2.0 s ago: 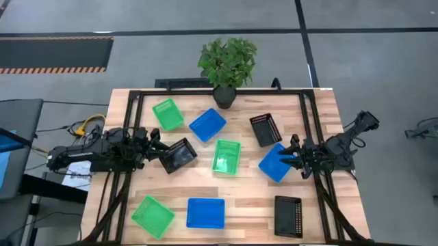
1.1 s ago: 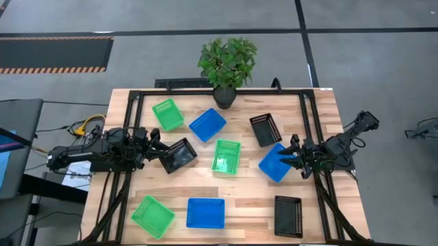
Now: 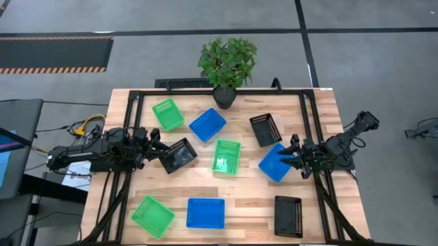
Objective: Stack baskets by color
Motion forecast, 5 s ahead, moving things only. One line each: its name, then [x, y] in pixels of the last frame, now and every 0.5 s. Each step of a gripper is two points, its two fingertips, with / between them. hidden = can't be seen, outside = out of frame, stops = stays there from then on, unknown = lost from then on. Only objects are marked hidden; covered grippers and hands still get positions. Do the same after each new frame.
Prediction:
robot's left gripper: [170, 149]/[167, 153] [170, 143]/[169, 147] [169, 127]/[168, 128] [168, 126]/[168, 127] [163, 119]/[159, 119] [138, 100]/[131, 104] [152, 95]/[150, 100] [156, 98]/[155, 105] stops
robot's right gripper: [279, 160]/[277, 153] [279, 160]/[277, 153] [285, 153]/[282, 146] [285, 143]/[282, 139] [288, 130]/[284, 129] [293, 107]/[292, 104] [281, 119]/[287, 118] [296, 149]/[302, 146] [291, 160]/[300, 153] [285, 157]/[293, 151] [288, 157]/[290, 156]

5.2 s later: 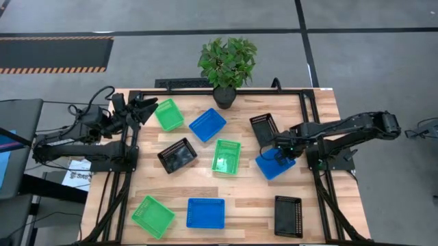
blue plastic basket: [275, 162] [264, 156] [236, 142] [209, 128] [207, 125] [209, 127] stops
robot's left gripper: [157, 99]/[157, 104] [158, 99]/[157, 104] [157, 99]/[157, 103] [157, 99]/[158, 103] [156, 97]/[157, 100] [155, 96]/[157, 100] [155, 96]/[157, 100] [159, 101]/[160, 106] [167, 117]/[174, 122] [171, 127]/[180, 132] [163, 102]/[171, 108]
robot's right gripper: [289, 157]/[290, 157] [277, 152]/[277, 152] [241, 117]/[241, 117] [222, 122]/[223, 121] [219, 117]/[220, 117] [221, 121]/[222, 120] [221, 123]/[225, 119] [235, 137]/[239, 131] [239, 153]/[243, 144] [242, 154]/[246, 146] [204, 138]/[208, 130]

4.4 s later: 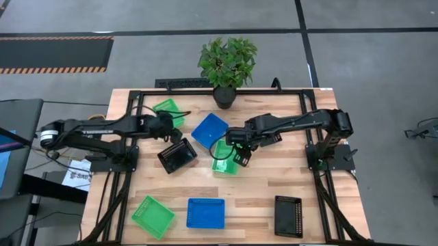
green plastic basket: [168, 115] [168, 115] [168, 115] [168, 115] [168, 115] [173, 112] [192, 107] [190, 107] stops
robot's left gripper: [171, 126]/[180, 131] [171, 113]/[178, 119] [148, 94]/[154, 98] stops
robot's right gripper: [242, 154]/[247, 146] [213, 144]/[217, 136] [180, 130]/[183, 123] [173, 132]/[174, 122] [173, 122]/[177, 114] [180, 132]/[185, 125] [181, 138]/[185, 129] [182, 120]/[188, 113] [179, 122]/[185, 115] [178, 113]/[182, 105] [188, 112]/[189, 102]

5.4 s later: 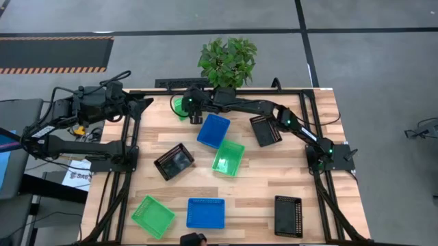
green plastic basket: [189, 107] [189, 107] [188, 110] [186, 103] [192, 103] [242, 122] [254, 145] [237, 149] [232, 152] [230, 155] [228, 157]
robot's right gripper: [189, 107]/[190, 98] [191, 107]/[192, 98] [192, 109]/[192, 107] [192, 103]/[192, 103] [205, 97]/[205, 97] [260, 117]/[260, 117] [264, 148]/[264, 148] [245, 154]/[245, 154] [237, 161]/[237, 161] [236, 160]/[237, 161] [235, 158]/[241, 161]

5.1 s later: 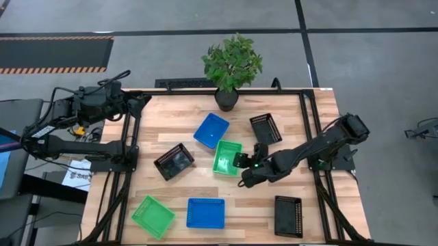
black plastic basket: [288, 217] [288, 217] [288, 217] [288, 218] [285, 221] [263, 165] [266, 114] [257, 122] [268, 113] [272, 115] [271, 124]
robot's right gripper: [237, 157]/[244, 159] [269, 179]/[275, 172] [285, 202]/[288, 190] [285, 209]/[287, 197] [287, 203]/[287, 201] [279, 160]/[280, 160] [277, 123]/[277, 123] [268, 130]/[269, 130] [282, 116]/[282, 116] [277, 104]/[277, 104] [273, 109]/[273, 109]

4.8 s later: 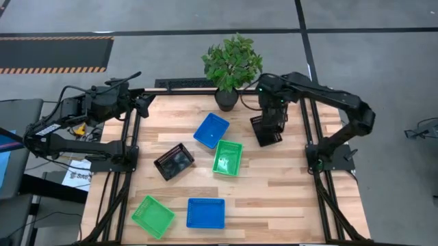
black plastic basket: [274, 116] [266, 137] [263, 146] stops
black plastic basket: [266, 130] [264, 138] [263, 144] stops
robot's right gripper: [274, 104]/[274, 104] [267, 122]/[267, 122] [264, 131]/[264, 131] [271, 132]/[271, 132] stops

